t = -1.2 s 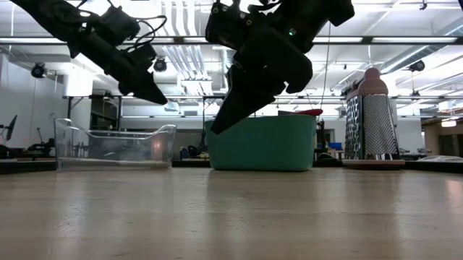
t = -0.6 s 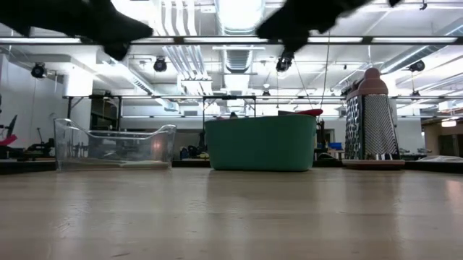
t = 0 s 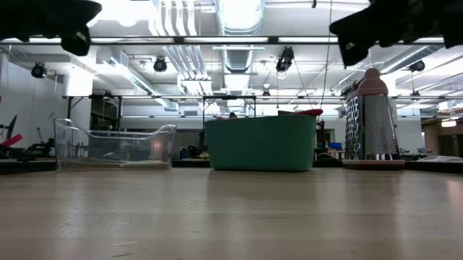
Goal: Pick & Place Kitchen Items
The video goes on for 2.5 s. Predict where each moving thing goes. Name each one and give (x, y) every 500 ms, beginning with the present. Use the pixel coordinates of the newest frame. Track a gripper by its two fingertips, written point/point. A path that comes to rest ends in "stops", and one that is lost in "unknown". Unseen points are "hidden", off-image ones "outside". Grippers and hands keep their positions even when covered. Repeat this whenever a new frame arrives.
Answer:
robot's left gripper: (106, 16)/(106, 15) (102, 39)/(102, 39) (99, 54)/(98, 54) (97, 64)/(97, 63) stops
robot's right gripper: (325, 29)/(325, 30) (360, 30)/(360, 31) (377, 33)/(377, 33) stops

